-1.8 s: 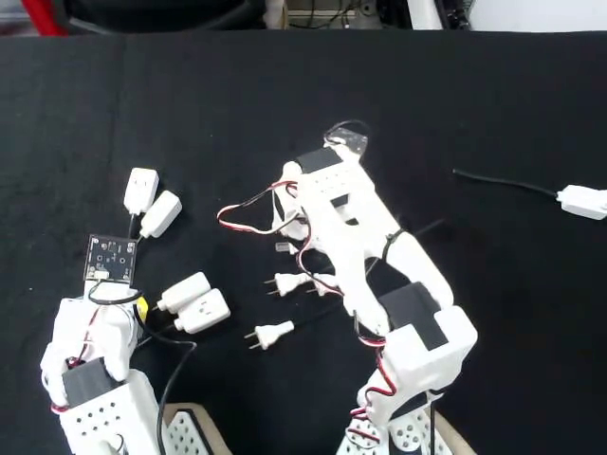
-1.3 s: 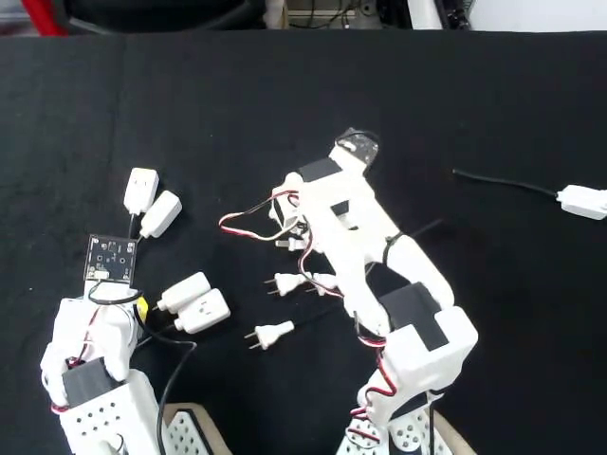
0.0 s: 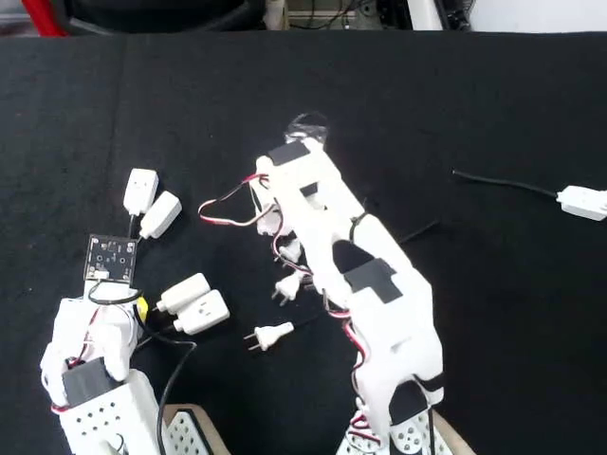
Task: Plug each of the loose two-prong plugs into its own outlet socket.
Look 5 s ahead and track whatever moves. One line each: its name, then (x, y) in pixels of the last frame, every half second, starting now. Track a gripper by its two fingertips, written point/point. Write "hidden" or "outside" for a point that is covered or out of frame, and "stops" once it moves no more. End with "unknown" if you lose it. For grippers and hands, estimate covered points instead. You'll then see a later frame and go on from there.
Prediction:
white two-prong plug with black cord: (291, 249) (290, 247) (288, 252) (289, 252) hidden hidden (241, 225) (243, 224) (229, 232) (227, 231) (312, 195)
left gripper: (123, 296)/(141, 299) (123, 296)/(141, 299) (123, 296)/(141, 299) (123, 296)/(141, 299) (124, 295)/(143, 298) (159, 263)/(186, 279) (193, 232)/(229, 260) (192, 223)/(233, 246) (173, 217)/(219, 232) (161, 221)/(213, 228) (144, 232)/(197, 246)
right gripper: (288, 239)/(303, 247) (284, 243)/(299, 241) (282, 248)/(296, 244) (283, 248)/(297, 244) (278, 219)/(292, 214) (254, 221)/(273, 217) (230, 223)/(253, 219) (228, 223)/(250, 219) (217, 229)/(237, 226) (216, 232)/(232, 224) (305, 200)/(319, 191)

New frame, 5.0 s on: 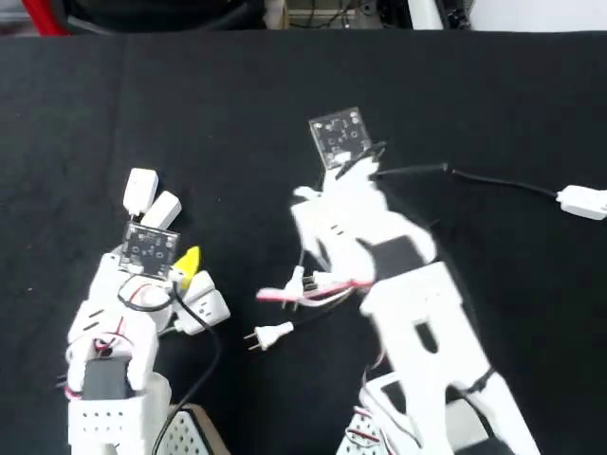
white outlet socket with black cord: (160, 214) (160, 214) (160, 214) hidden hidden hidden hidden (271, 229) (273, 224) (272, 223) hidden
left gripper: (144, 232)/(197, 246) (128, 216)/(169, 227) (146, 211)/(180, 239) (149, 211)/(185, 239) (153, 210)/(188, 237) (175, 207)/(203, 225) (227, 212)/(250, 229) (263, 221)/(285, 245) (248, 207)/(270, 230) (240, 202)/(262, 222) (256, 225)/(275, 246)
right gripper: (305, 200)/(319, 191) (347, 174)/(359, 171) (346, 173)/(358, 170) (346, 172)/(358, 169) (346, 173)/(358, 169) (356, 171)/(368, 167) (397, 163)/(409, 160) (435, 161)/(449, 159) stops

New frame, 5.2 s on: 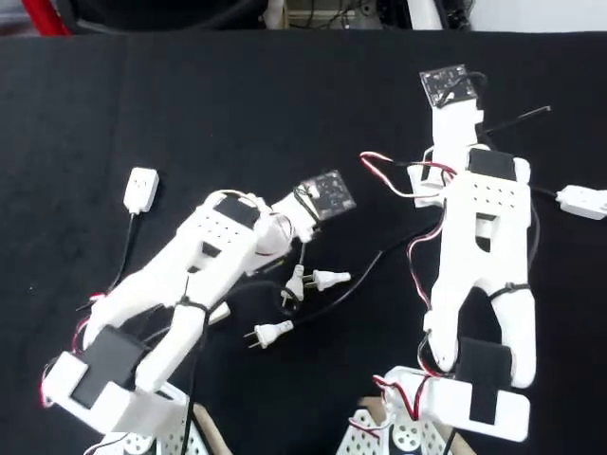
white outlet socket with black cord: hidden hidden hidden hidden (256, 199) (256, 199) (257, 199) (258, 199) (265, 200) (292, 194) (325, 183)
left gripper: (266, 239)/(283, 260) (249, 227)/(265, 245) (215, 235)/(230, 248) (156, 272)/(171, 279) (119, 293)/(136, 297) (113, 286)/(135, 286) (106, 277)/(133, 270) stops
right gripper: (436, 159)/(450, 157) (416, 160)/(429, 158) (375, 164)/(388, 160) (305, 170)/(317, 164) (265, 177)/(276, 170) (268, 184)/(279, 177) (268, 187)/(279, 180) (269, 188)/(281, 181) (274, 187)/(285, 180) (300, 179)/(312, 173) (334, 170)/(346, 164)

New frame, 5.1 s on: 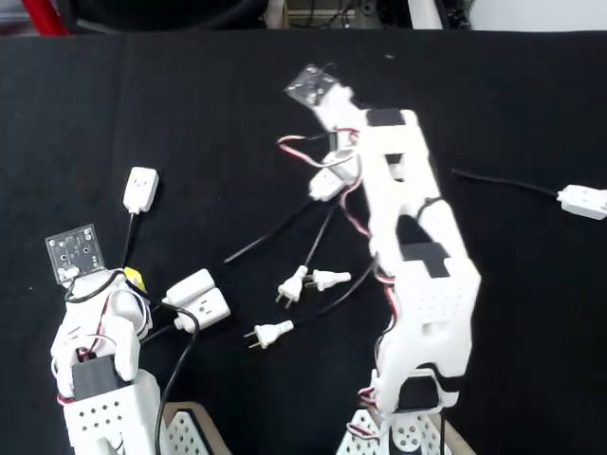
white two-prong plug with black cord: (293, 284) (293, 284) (293, 284) (293, 284) (293, 284) (293, 284) (293, 284) (293, 284) (293, 284) (290, 280) (281, 271)
white two-prong plug with black cord: (329, 280) (329, 280) (329, 280) (329, 280) (329, 280) (329, 280) (329, 280) (329, 280) (329, 280) (331, 263) (330, 229)
white outlet socket with black cord: (331, 180) (413, 168) (509, 166) (576, 177) (579, 179) hidden (579, 179) stops
white outlet socket with plug and cord: (583, 201) (583, 201) (583, 201) (583, 204) (582, 217) (586, 232) stops
right gripper: (340, 168)/(353, 162) (426, 160)/(439, 157) (523, 163)/(536, 164) (588, 177)/(601, 181) (588, 177)/(605, 184) (559, 147)/(583, 155) (437, 150)/(464, 154) (342, 208)/(369, 206) (320, 264)/(343, 259) (330, 263)/(349, 258) (339, 234)/(355, 230)

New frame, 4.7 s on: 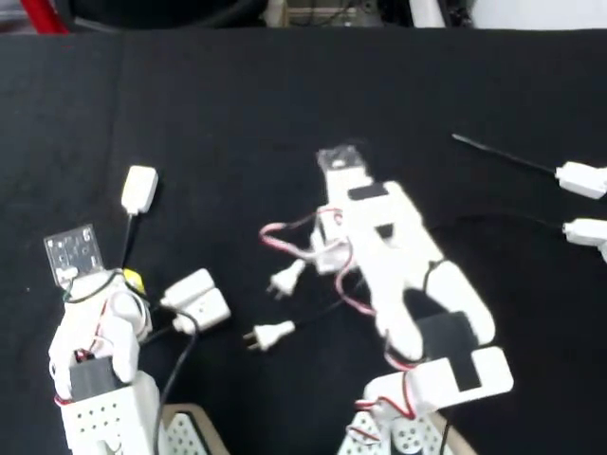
white two-prong plug with black cord: (287, 278) (276, 266) (276, 266) (274, 264) (264, 257) stops
white two-prong plug with black cord: (332, 252) (328, 214) (331, 221) (327, 220) (320, 219) (318, 221) (316, 224) (317, 226) (332, 226) (337, 227) (339, 226)
right gripper: (334, 254)/(350, 249) (342, 220)/(358, 217) (348, 221)/(361, 229) (333, 214)/(344, 227) (324, 211)/(334, 225) (324, 212)/(333, 225) (322, 213)/(333, 225) (321, 215)/(333, 223) (325, 218)/(338, 216) (328, 221)/(341, 214) (330, 222)/(342, 213)

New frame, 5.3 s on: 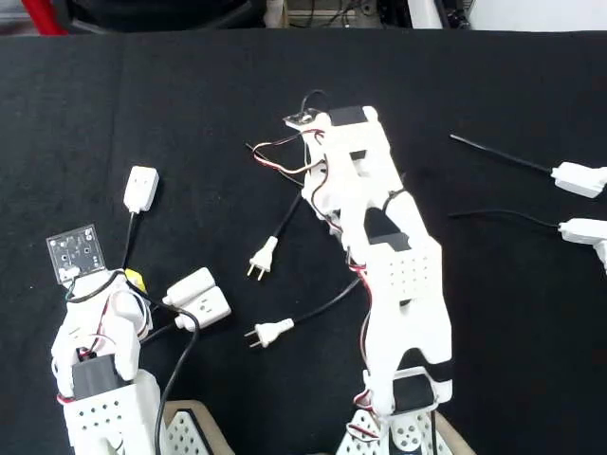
left gripper: (106, 277)/(133, 270) (106, 277)/(133, 270) (106, 277)/(133, 270) (106, 277)/(133, 270) (106, 277)/(133, 270) (106, 277)/(133, 270) (106, 277)/(133, 270) (106, 277)/(133, 270) (107, 273)/(132, 266) (131, 231)/(153, 225) (172, 195)/(186, 194)
right gripper: (330, 221)/(342, 212) (329, 219)/(341, 210) (328, 213)/(340, 205) (325, 216)/(337, 208) (324, 217)/(336, 209) (325, 217)/(337, 209) (325, 216)/(337, 208) (326, 211)/(339, 203) (304, 209)/(315, 200) (266, 240)/(276, 230) (249, 264)/(258, 252)

